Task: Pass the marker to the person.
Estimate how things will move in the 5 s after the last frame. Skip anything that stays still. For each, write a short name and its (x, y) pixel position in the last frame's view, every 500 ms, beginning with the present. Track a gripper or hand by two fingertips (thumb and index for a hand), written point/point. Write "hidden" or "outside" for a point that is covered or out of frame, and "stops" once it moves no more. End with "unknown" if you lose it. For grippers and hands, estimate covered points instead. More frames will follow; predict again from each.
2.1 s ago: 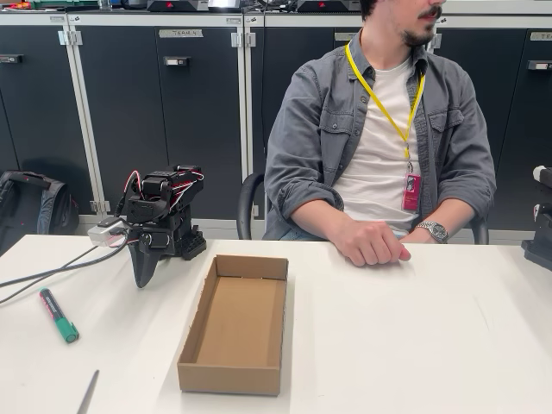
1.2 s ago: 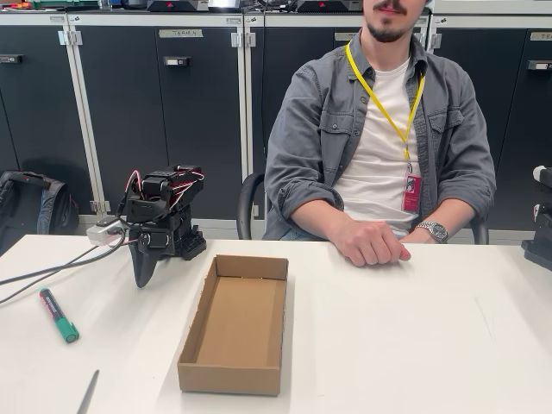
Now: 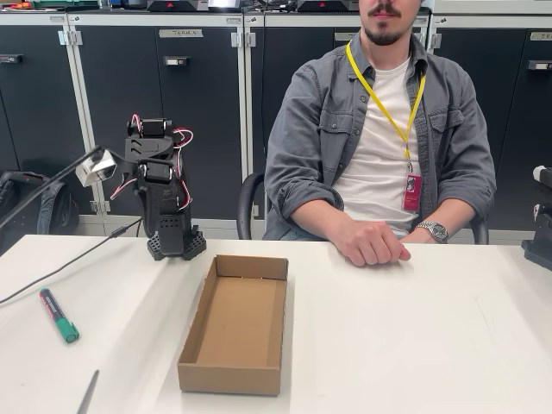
person's hand: (409, 257)/(394, 260) (409, 257)/(394, 260) (409, 257)/(394, 260) (409, 257)/(394, 260) (409, 257)/(394, 260) (412, 246)/(398, 252) (417, 169)/(419, 180) (390, 110)/(420, 133) (322, 180)/(354, 216) (257, 181)/(286, 214) (237, 176)/(260, 210)
gripper: (153, 238)/(153, 238) (73, 232)/(73, 232) (58, 224)/(57, 223) (78, 248)/(52, 241) (101, 270)/(66, 274) (112, 279)/(79, 291) (118, 277)/(89, 295) (84, 302)/(50, 313) (91, 308)/(56, 324) (78, 319)/(42, 334) (63, 331)/(24, 344)

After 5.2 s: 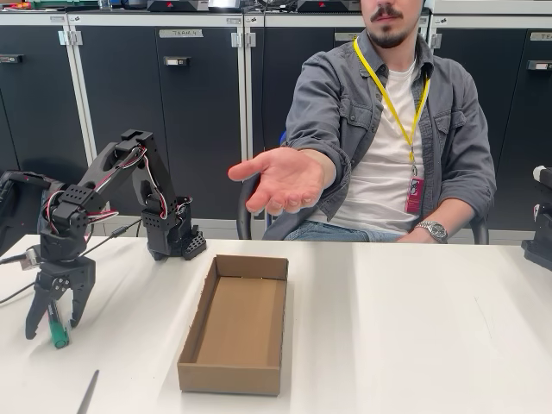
green-capped marker: (54, 318) (54, 318) (51, 319) (34, 325) (38, 323) (52, 287) (70, 253) (94, 240) (116, 240) (158, 225) (208, 206)
person's hand: (229, 174)/(250, 208) (228, 173)/(249, 207) (227, 173)/(248, 207) (227, 177)/(248, 211) (224, 177)/(245, 212) (224, 177)/(244, 213) (225, 178)/(245, 214) (226, 183)/(246, 218) (227, 186)/(246, 221) (232, 189)/(252, 225) (237, 196)/(258, 232)
gripper: (72, 328)/(31, 343) (84, 322)/(43, 340) (60, 340)/(28, 350) (45, 349)/(33, 351) (49, 345)/(41, 346) (70, 311)/(62, 313) (101, 267)/(94, 267) (143, 251)/(141, 249) (162, 250)/(162, 249) (209, 231)/(212, 229) (256, 210)/(260, 205)

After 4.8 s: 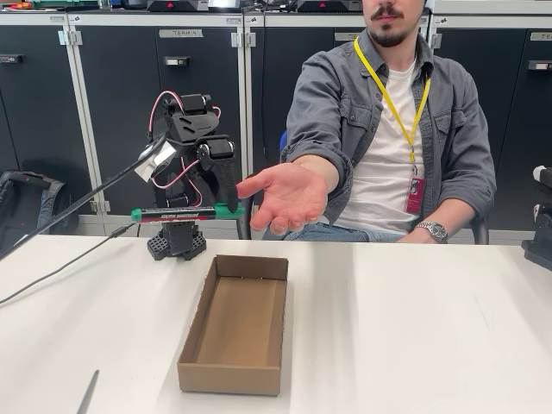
green-capped marker: (186, 213) (241, 197) (291, 177) (318, 161) (293, 177) (290, 182) (303, 199) (303, 204) (303, 220) (305, 226) (365, 229)
person's hand: (236, 191)/(255, 227) (237, 204)/(261, 240) (242, 207)/(269, 243) (251, 212)/(282, 245) (259, 215)/(292, 246) (254, 215)/(287, 247) (254, 216)/(287, 249) (253, 216)/(287, 249) (258, 219)/(287, 249) (270, 221)/(293, 250) (381, 227)/(379, 249)
gripper: (238, 216)/(241, 212) (281, 198)/(285, 193) (320, 179)/(325, 172) (341, 160)/(345, 153) (323, 172)/(327, 166) (321, 173)/(324, 167) (335, 183)/(337, 180) (338, 188)/(340, 184) (336, 186)/(352, 162) (333, 188)/(351, 164) (328, 193)/(346, 167)

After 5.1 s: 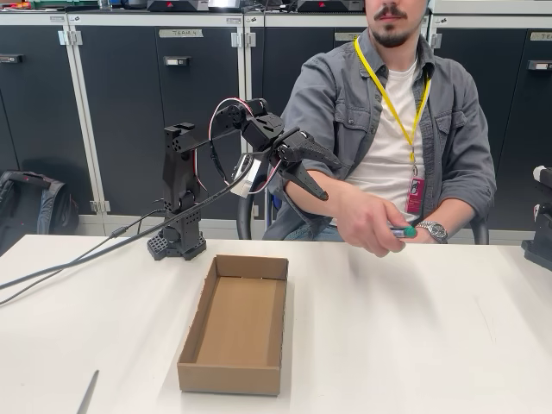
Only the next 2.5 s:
green-capped marker: (379, 230) (377, 239) (375, 247) stops
person's hand: (408, 229)/(400, 248) (404, 237)/(393, 256) (399, 245)/(386, 263) stops
gripper: (327, 194)/(345, 168) (327, 194)/(344, 167) (326, 194)/(341, 170) (324, 195)/(336, 176) stops

